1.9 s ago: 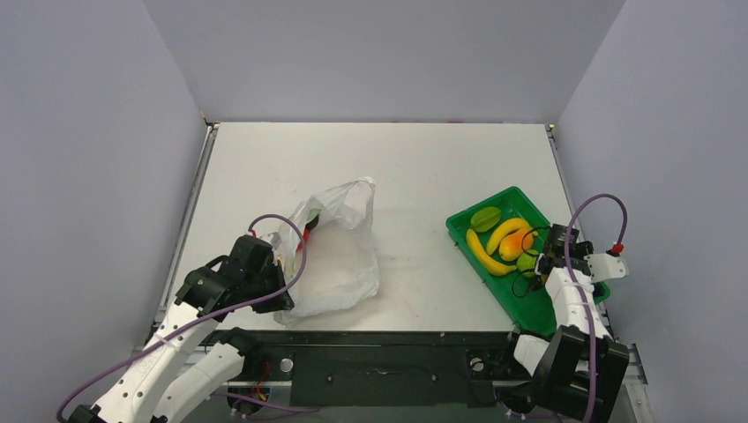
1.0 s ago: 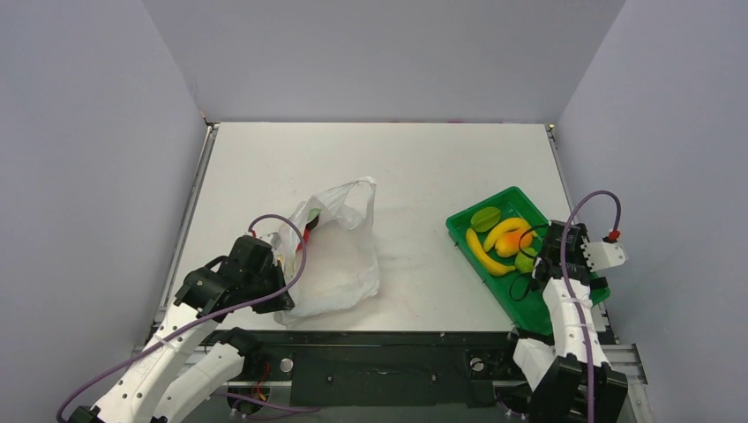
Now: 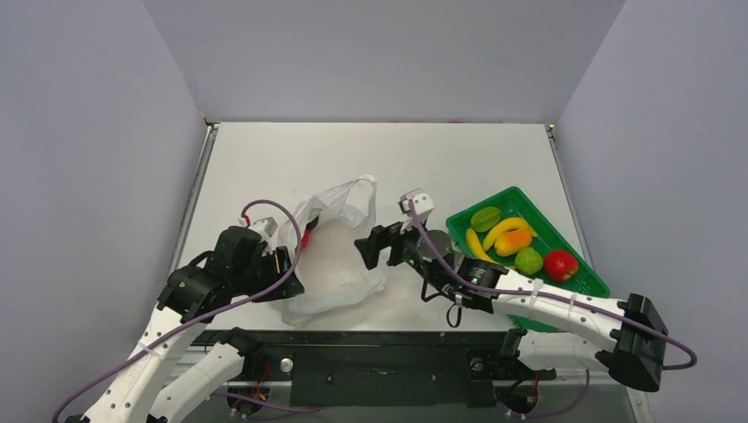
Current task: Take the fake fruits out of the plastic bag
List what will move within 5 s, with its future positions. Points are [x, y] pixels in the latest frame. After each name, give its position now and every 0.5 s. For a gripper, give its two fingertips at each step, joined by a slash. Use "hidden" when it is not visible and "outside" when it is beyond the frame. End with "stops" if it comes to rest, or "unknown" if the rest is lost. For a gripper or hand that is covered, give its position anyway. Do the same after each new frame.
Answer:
white plastic bag: [331, 254] [324, 252] [326, 248] [323, 244] [318, 244] [320, 245] [325, 246] [331, 248] stops
red apple: [304, 238] [304, 238] hidden [305, 240] hidden [313, 247] [317, 247] [360, 240] [418, 231] hidden hidden
robot's left gripper: [285, 290]/[302, 288] [254, 254]/[281, 249] [240, 227]/[262, 211] [274, 232]/[287, 221] [293, 230]/[305, 222] [291, 232]/[304, 225] [288, 235]/[301, 227] stops
robot's right gripper: [356, 241]/[389, 226] [304, 263]/[332, 247] [300, 252]/[326, 243] [296, 243]/[321, 236] [286, 236]/[316, 228] [298, 238]/[320, 232] [303, 236]/[327, 229] [333, 227]/[358, 220] [451, 216]/[478, 222] [542, 240]/[557, 263] [562, 266]/[572, 290]

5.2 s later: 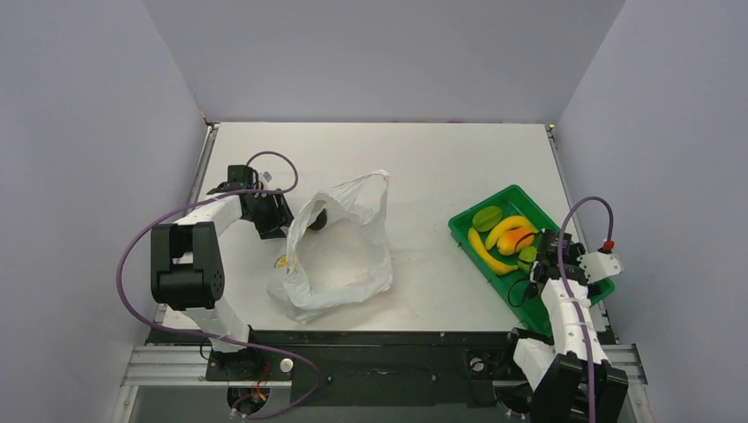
white plastic bag: [333, 248] [333, 248] [333, 248] [333, 248] [331, 247] [326, 243] [328, 232] [324, 231] [330, 235] stops
robot's left gripper: [285, 234]/[299, 227] [286, 234]/[300, 226] [285, 233]/[299, 225] [278, 229]/[293, 221] [290, 204]/[303, 195] [311, 205]/[322, 198] [322, 215]/[332, 207] [326, 217]/[335, 209] [271, 191]/[288, 182] [292, 233]/[310, 229] [308, 262]/[310, 260]
robot's right gripper: [561, 271]/[570, 295] [553, 265]/[567, 295] [539, 237]/[561, 268] [418, 227]/[445, 228] [332, 250]/[348, 244] [314, 235]/[332, 230] [313, 219]/[341, 216] [314, 224]/[338, 221] [322, 228]/[342, 225] [319, 227]/[340, 224] [323, 231]/[349, 225]

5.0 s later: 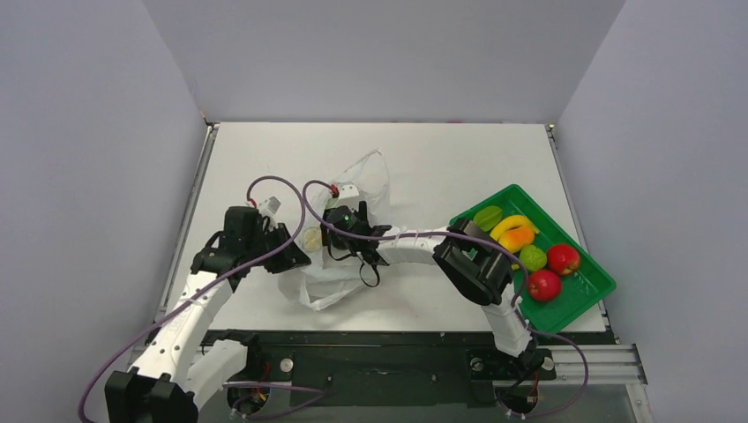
white plastic bag: [334, 236] [337, 257] [337, 255] [336, 250] [326, 235] [279, 205] [251, 193] [244, 193] stops
dark mangosteen with green top: hidden hidden hidden hidden [328, 251] [384, 235] hidden hidden hidden hidden [524, 286]
robot's left gripper: [307, 261]/[310, 260] [313, 301]/[316, 300] [315, 294]/[318, 293] [311, 287]/[313, 286] [288, 259]/[289, 258] [245, 236]/[247, 234] [237, 228]/[247, 217] [255, 208]/[268, 199] [342, 212]/[356, 214] [333, 198]/[348, 203] [280, 174]/[298, 181]
robot's right gripper: [323, 231]/[349, 225] [326, 241]/[355, 230] [324, 239]/[350, 229] [324, 245]/[344, 236] [320, 255]/[340, 244] [365, 243]/[385, 230] [458, 227]/[483, 233] [498, 242]/[521, 255] [500, 257]/[521, 270] [496, 244]/[527, 265] [526, 199]/[562, 218]

